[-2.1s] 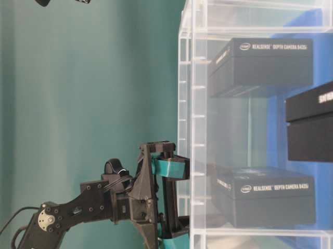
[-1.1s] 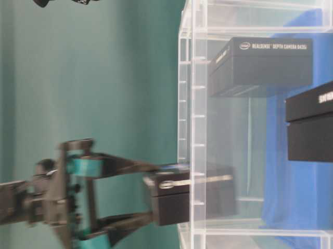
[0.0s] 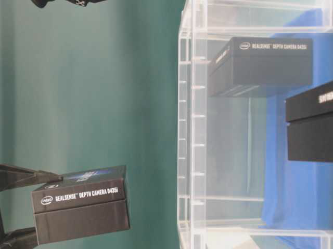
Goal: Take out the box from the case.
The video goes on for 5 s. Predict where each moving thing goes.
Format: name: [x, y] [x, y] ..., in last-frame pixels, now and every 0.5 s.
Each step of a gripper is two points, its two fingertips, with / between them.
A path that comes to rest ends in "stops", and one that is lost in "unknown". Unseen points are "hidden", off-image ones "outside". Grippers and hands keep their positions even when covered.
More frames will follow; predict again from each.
black RealSense camera box: [81, 204] [81, 205] [81, 205] [80, 206] [78, 209] [82, 231] [124, 244] [235, 245] [303, 241] [314, 242] [314, 243]
left gripper: [63, 178]/[65, 229] [63, 178]/[65, 230] [63, 178]/[65, 230] [62, 179]/[64, 231] [58, 179]/[60, 236] [34, 221]/[36, 247] [82, 245]/[82, 248] [202, 248]/[200, 248] [313, 248]/[307, 248] [331, 248]/[325, 248] [324, 248]/[318, 248]

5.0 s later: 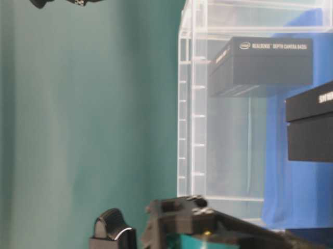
left gripper: [325, 248]/[318, 248] [293, 248]/[286, 248] [180, 245]/[174, 248] outside outside outside outside outside outside outside outside
right gripper: outside outside outside outside outside outside outside outside [157, 4]/[162, 0] [164, 74]/[171, 34] [166, 95]/[173, 48]

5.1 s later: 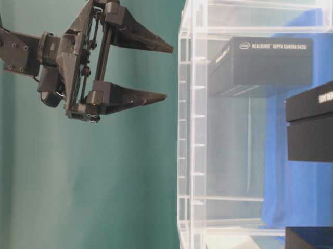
black RealSense camera box: [261, 67] [261, 67] [261, 67] [261, 67] [261, 67] [261, 67] [261, 67] [250, 65] [207, 60] [164, 56] [126, 54]
right gripper: [166, 96]/[173, 50] [167, 96]/[174, 49] [179, 96]/[186, 50] [209, 96]/[213, 50] [231, 95]/[232, 49] [238, 95]/[239, 49] [239, 90]/[239, 52] [228, 89]/[229, 51] [185, 86]/[187, 46] [142, 83]/[145, 41] [106, 81]/[109, 40]

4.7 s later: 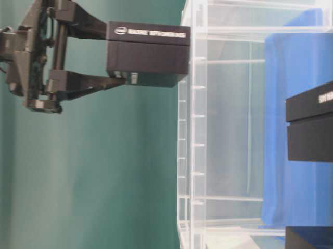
black RealSense camera box: [148, 54] [113, 54] [111, 54] [111, 54] [109, 54] [100, 44] [114, 26] [174, 19] [235, 12] [287, 8] [310, 9]
right gripper: [126, 81]/[130, 39] [95, 81]/[98, 40] [93, 81]/[96, 41] [93, 81]/[96, 40] [91, 82]/[94, 41] [79, 75]/[82, 26] [90, 54]/[94, 2] [154, 36]/[156, 1] [219, 19]/[218, 1] [287, 5]/[283, 0] [332, 0]/[325, 0]

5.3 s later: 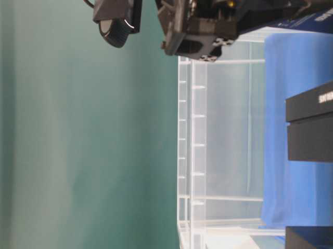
right gripper: [332, 0]/[325, 0] [332, 1]/[325, 0] [327, 7]/[320, 0] [248, 15]/[242, 0] [109, 10]/[101, 0] [96, 0]/[88, 0] outside outside outside outside outside

